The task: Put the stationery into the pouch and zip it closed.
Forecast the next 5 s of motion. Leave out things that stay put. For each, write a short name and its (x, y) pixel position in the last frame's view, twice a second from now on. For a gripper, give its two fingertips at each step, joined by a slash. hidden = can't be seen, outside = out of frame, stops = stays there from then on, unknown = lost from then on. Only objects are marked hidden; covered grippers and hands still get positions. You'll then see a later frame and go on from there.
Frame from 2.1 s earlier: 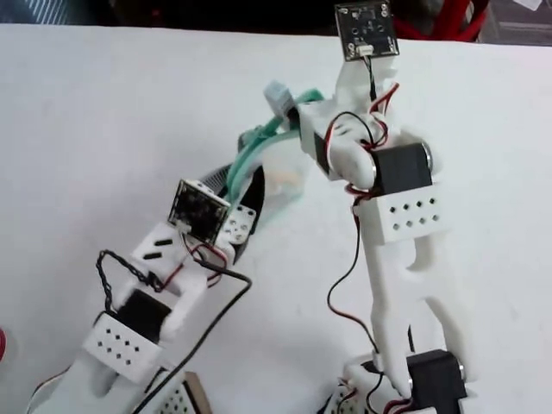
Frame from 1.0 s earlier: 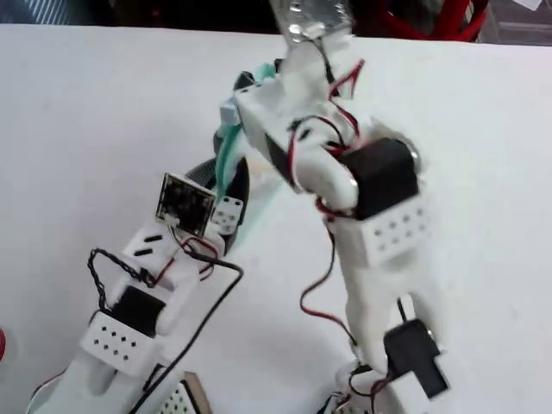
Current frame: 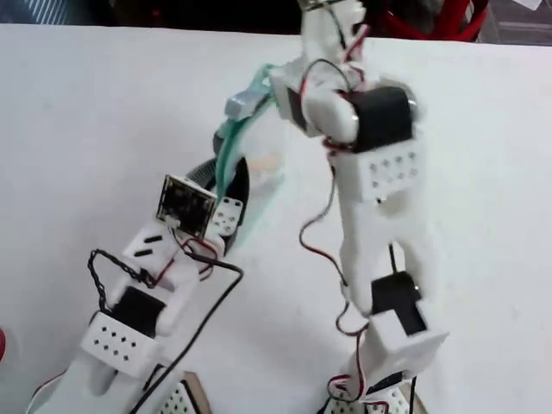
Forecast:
translucent zip pouch with teal trim: (225, 194) (226, 195) (226, 195) (227, 196) (230, 199) (253, 212) (268, 220) (271, 222) (269, 219) (250, 205) (245, 200)
left gripper: (231, 154)/(244, 156) (232, 154)/(245, 158) (232, 154)/(245, 158) (233, 156)/(246, 159) (238, 161)/(250, 165) (268, 178)/(278, 184) (287, 191)/(296, 199) (291, 198)/(299, 206) (288, 195)/(297, 203) (264, 174)/(274, 179) (256, 170)/(267, 173)
right gripper: (279, 97)/(300, 88) (222, 102)/(246, 91) (246, 107)/(267, 94) (219, 110)/(231, 97) (182, 135)/(193, 128) (238, 161)/(248, 155) (271, 182)/(281, 176) (270, 195)/(280, 190) (272, 164)/(280, 157) (311, 100)/(321, 92) (310, 69)/(319, 62)

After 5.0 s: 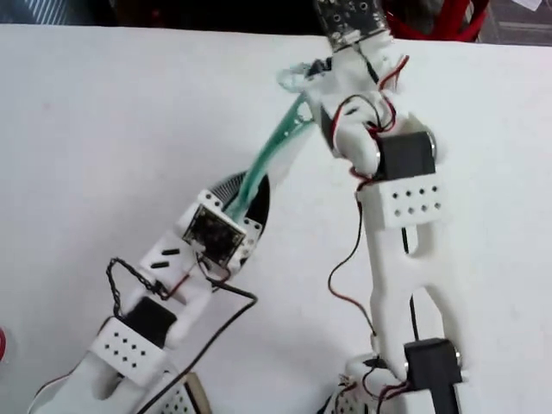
translucent zip pouch with teal trim: (245, 200) (245, 198) (245, 198) (245, 198) (245, 198) (245, 198) (245, 198) (245, 197) (238, 193) (216, 185) (114, 164)
left gripper: (256, 170)/(267, 173) (256, 170)/(267, 173) (256, 170)/(266, 173) (256, 170)/(266, 173) (256, 170)/(265, 173) (256, 170)/(265, 173) (255, 170)/(265, 173) (255, 169)/(265, 172) (246, 163)/(257, 166) (217, 152)/(229, 153) (109, 99)/(122, 101)
right gripper: (310, 69)/(319, 62) (323, 33)/(333, 30) (309, 67)/(317, 60) (313, 81)/(323, 82) (311, 86)/(321, 88) (306, 90)/(315, 91) (304, 86)/(313, 86) (314, 53)/(323, 50) (348, 36)/(356, 33) (379, 52)/(386, 49) (520, 99)/(530, 101)

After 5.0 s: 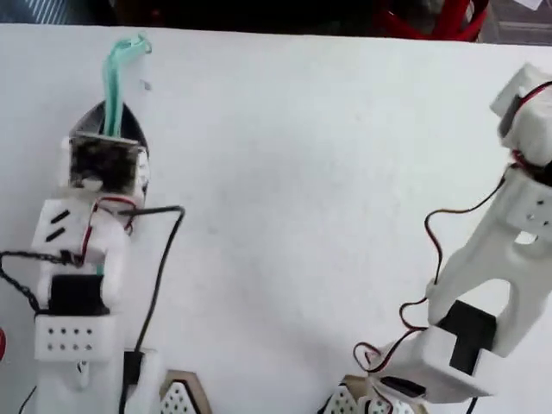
translucent zip pouch with teal trim: (114, 164) (213, 162) (232, 185) (251, 207) (262, 221) stops
left gripper: (109, 99)/(122, 101) (252, 110)/(261, 115) (262, 142)/(273, 150) (272, 174)/(285, 184) (197, 146)/(210, 155) (46, 125)/(53, 127) (20, 193)/(21, 193) (69, 181)/(72, 181) (118, 174)/(123, 174) (151, 211)/(156, 211) (159, 258)/(164, 260)
right gripper: (520, 99)/(530, 101) (530, 143)/(540, 148) (508, 143)/(521, 148) (486, 142)/(502, 148) (439, 128)/(458, 132) (429, 168)/(454, 162) (475, 246)/(503, 232) (437, 213)/(461, 205) (397, 188)/(417, 184) (357, 213)/(372, 210) (335, 264)/(350, 260)

